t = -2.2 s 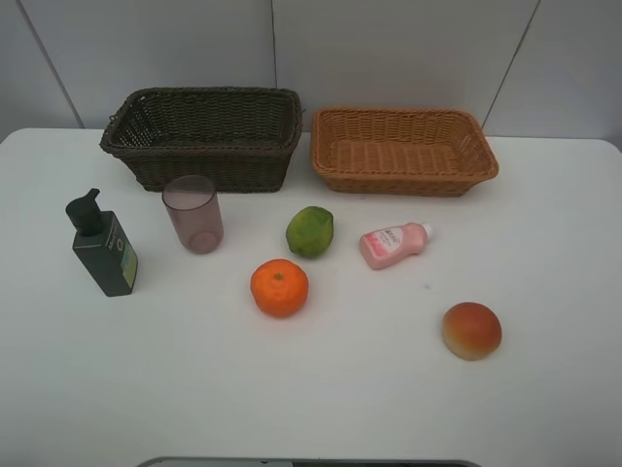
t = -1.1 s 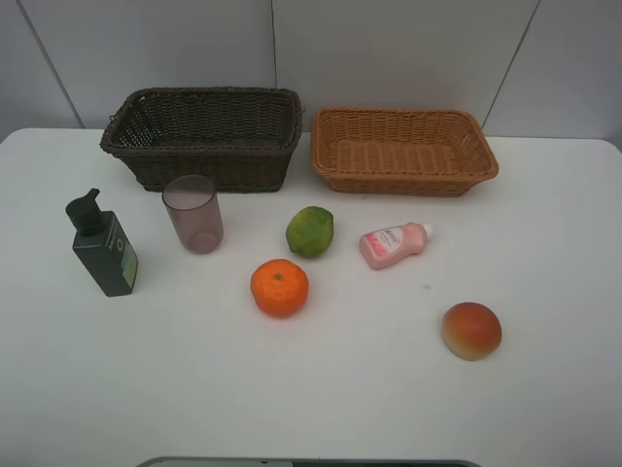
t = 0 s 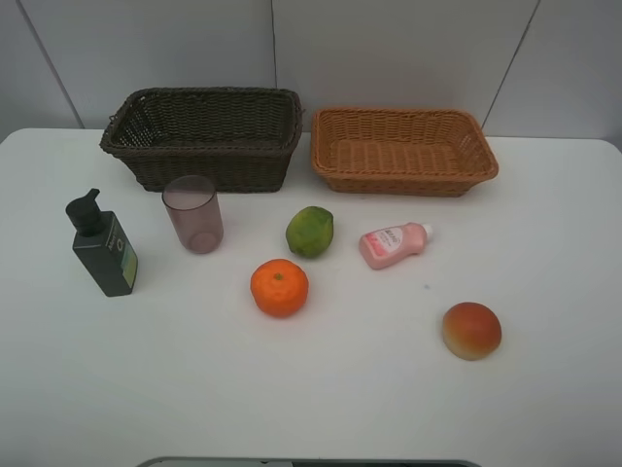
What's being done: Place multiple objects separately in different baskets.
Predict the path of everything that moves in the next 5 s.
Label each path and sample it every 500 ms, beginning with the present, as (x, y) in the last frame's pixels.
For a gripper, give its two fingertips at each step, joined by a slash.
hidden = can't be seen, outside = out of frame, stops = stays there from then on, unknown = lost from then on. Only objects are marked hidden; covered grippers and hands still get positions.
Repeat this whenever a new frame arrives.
black robot gripper: outside outside outside (371, 195)/(438, 188) (288, 202)/(357, 201) (277, 209)/(343, 208) (276, 219)/(344, 219) (276, 229)/(344, 231) (281, 237)/(341, 238) (286, 244)/(338, 245) (288, 247)/(336, 248)

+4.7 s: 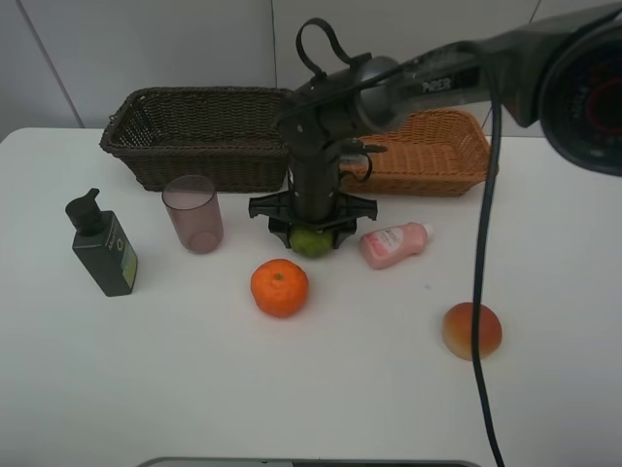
green lime: (311, 232) (311, 232) (316, 219) (328, 191) (340, 164) (363, 158) (386, 151) (409, 144) (397, 140) (384, 136) (370, 132)
black robot gripper: (288, 247)/(336, 248) (288, 247)/(336, 248) (293, 237)/(342, 233) (301, 214)/(353, 201) (307, 190)/(365, 171) (333, 177)/(386, 165) (360, 163)/(406, 159) (386, 150)/(427, 153) (402, 164)/(453, 166) (417, 179)/(480, 179) (433, 193)/(506, 193)

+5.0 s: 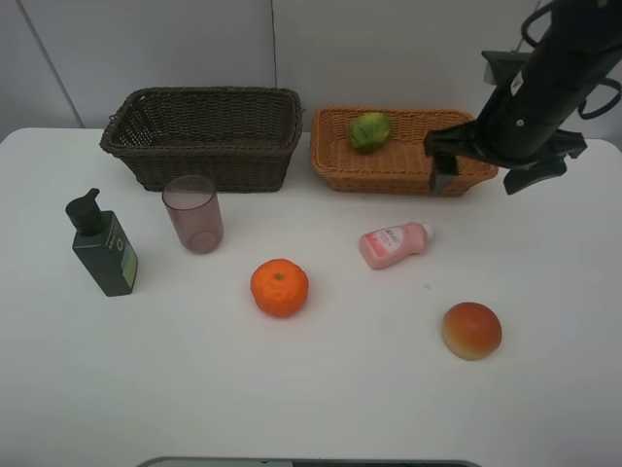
red-yellow peach: (471, 331) (471, 331) (471, 331) (471, 331) (466, 329) (464, 328) (462, 328) (459, 297) (449, 205) (427, 126) (424, 129)
black robot gripper: (434, 195)/(508, 194) (448, 290)/(530, 290) (439, 306)/(520, 312) (432, 314)/(511, 320) (421, 337)/(499, 341) (425, 340)/(494, 341) (429, 340)/(489, 341) (427, 310)/(486, 310) (420, 218)/(475, 215) (402, 137)/(450, 135) (401, 142)/(444, 141)

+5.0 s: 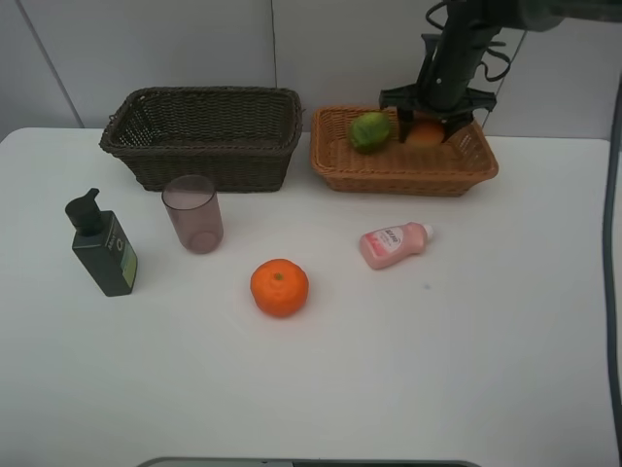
red-yellow peach: (424, 129) (417, 149) (415, 152) (414, 154) hidden hidden hidden (414, 154) stops
pink bottle with white cap: (395, 244) (395, 244) (395, 244) (395, 244) (395, 244) (395, 244) (395, 244) (395, 244) (393, 243) (392, 241) (378, 225)
black robot gripper: (401, 142)/(444, 141) (396, 159)/(437, 157) (395, 140)/(443, 133) (391, 152)/(431, 139) (396, 215)/(413, 191) (406, 258)/(399, 226) (404, 266)/(391, 230) (407, 270)/(391, 234) (403, 268)/(390, 233) (398, 264)/(388, 232) (378, 244)/(376, 216)

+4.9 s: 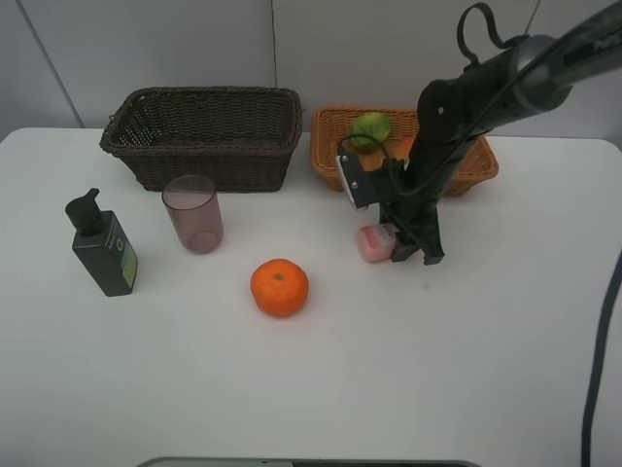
pink bottle with white cap: (391, 239) (339, 178) (288, 117) (248, 55) (242, 79) (231, 114) (218, 138) stops
black robot gripper: (394, 261)/(387, 231) (329, 191)/(341, 170) (264, 122)/(295, 110) (232, 70)/(250, 54) (230, 103)/(229, 80) (226, 122)/(221, 92) (222, 135)/(220, 98) (240, 185)/(243, 149) (258, 235)/(267, 200) (272, 281)/(288, 247) (260, 297)/(290, 262)

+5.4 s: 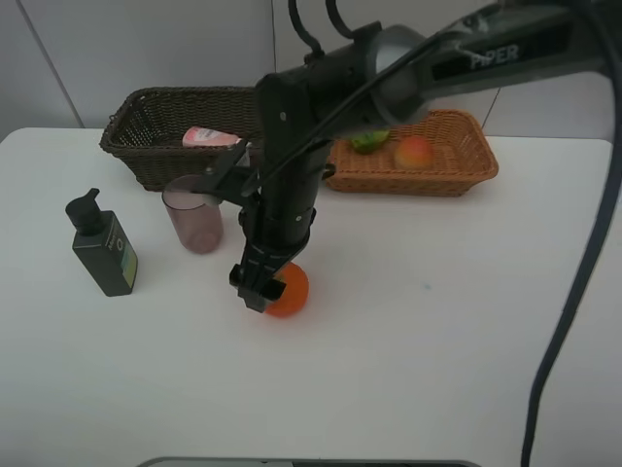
orange: (280, 287) (280, 287) (280, 287) (280, 286) (280, 284) (280, 283) (316, 220) (354, 154) (375, 121) (369, 136) (363, 153)
black robot gripper: (255, 311)/(291, 267) (260, 318)/(294, 271) (260, 321)/(294, 273) (260, 319)/(294, 273) (260, 317)/(294, 273) (260, 314)/(294, 272) (294, 242)/(335, 214) (329, 167)/(378, 153) (348, 127)/(400, 123) (342, 142)/(392, 138) (334, 146)/(391, 142)

